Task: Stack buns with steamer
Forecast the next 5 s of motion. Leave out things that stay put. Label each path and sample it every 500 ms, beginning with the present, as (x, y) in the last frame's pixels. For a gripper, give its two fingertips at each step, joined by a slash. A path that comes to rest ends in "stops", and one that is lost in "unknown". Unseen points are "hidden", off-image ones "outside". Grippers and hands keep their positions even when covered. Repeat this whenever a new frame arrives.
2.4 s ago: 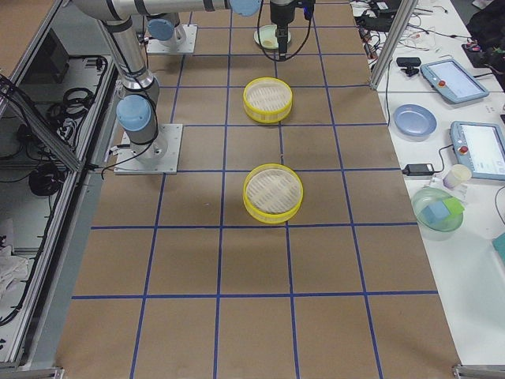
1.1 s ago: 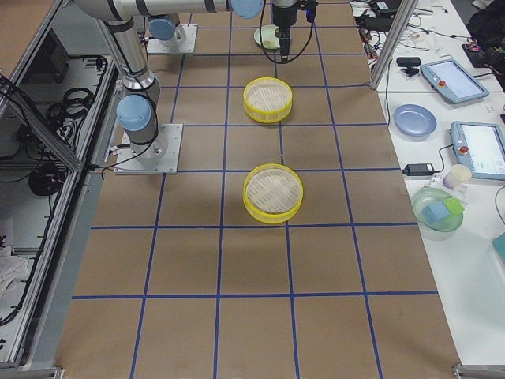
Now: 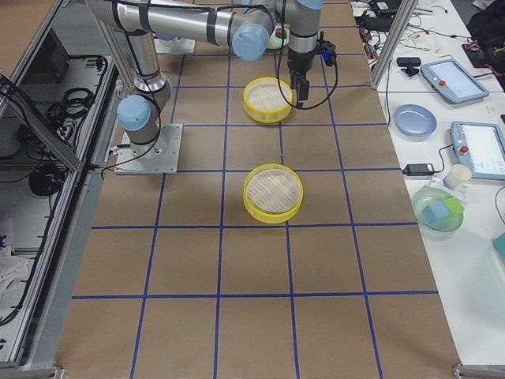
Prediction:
yellow steamer tray: (273, 193) (273, 193) (273, 193) (273, 193) (273, 182) (274, 168) (276, 148) (281, 116) (281, 103) (278, 99) (275, 95)
robot's left gripper: (274, 3)/(269, 11) (272, 23)/(268, 29) (273, 32)/(268, 37) (272, 38)/(268, 42) (270, 42)/(268, 45) (272, 41)/(271, 42) (280, 35)/(280, 35) (278, 51)/(278, 51) (269, 70)/(269, 71) (262, 78)/(264, 80) (263, 73)/(269, 77)
robot's right gripper: (293, 85)/(298, 102) (301, 151)/(311, 170) (297, 195)/(308, 215) (292, 208)/(299, 220) (290, 210)/(291, 212) (290, 182)/(291, 184) (292, 143)/(292, 145) (288, 125)/(289, 127) (288, 118)/(289, 120) (282, 118)/(283, 120) (277, 114)/(277, 115)

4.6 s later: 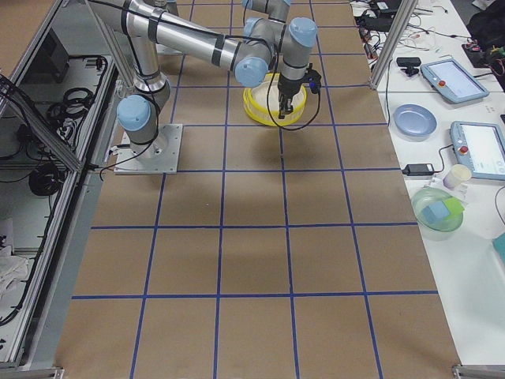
yellow steamer tray: (278, 98) (274, 94) (270, 91) stops
robot's left gripper: (262, 78)/(265, 79) (265, 71)/(271, 74) (280, 45)/(282, 52) (285, 22)/(284, 31) (285, 19)/(281, 28) (284, 24)/(279, 32) (284, 28)/(278, 36) (282, 33)/(277, 38) (282, 31)/(281, 33) (286, 24)/(286, 25) (283, 34)/(283, 34)
robot's right gripper: (281, 117)/(281, 119) (276, 113)/(276, 115) (274, 102)/(274, 103) (273, 102)/(274, 104) (274, 106)/(275, 107) (273, 106)/(275, 110) (281, 85)/(286, 97) (279, 40)/(283, 55) (271, 38)/(274, 53) stops

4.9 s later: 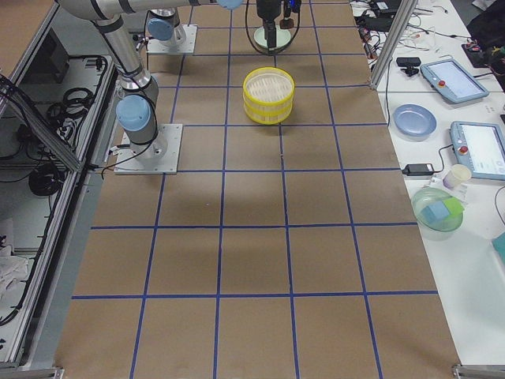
brown bun: (286, 24) (277, 43) (268, 63) (266, 73) (266, 79) (266, 84) stops
robot's left gripper: (284, 32)/(284, 32) (276, 48)/(276, 48) (265, 66)/(266, 66) (264, 70)/(266, 71) (262, 66)/(269, 69) (269, 55)/(275, 58) (280, 18)/(283, 25) outside outside stops

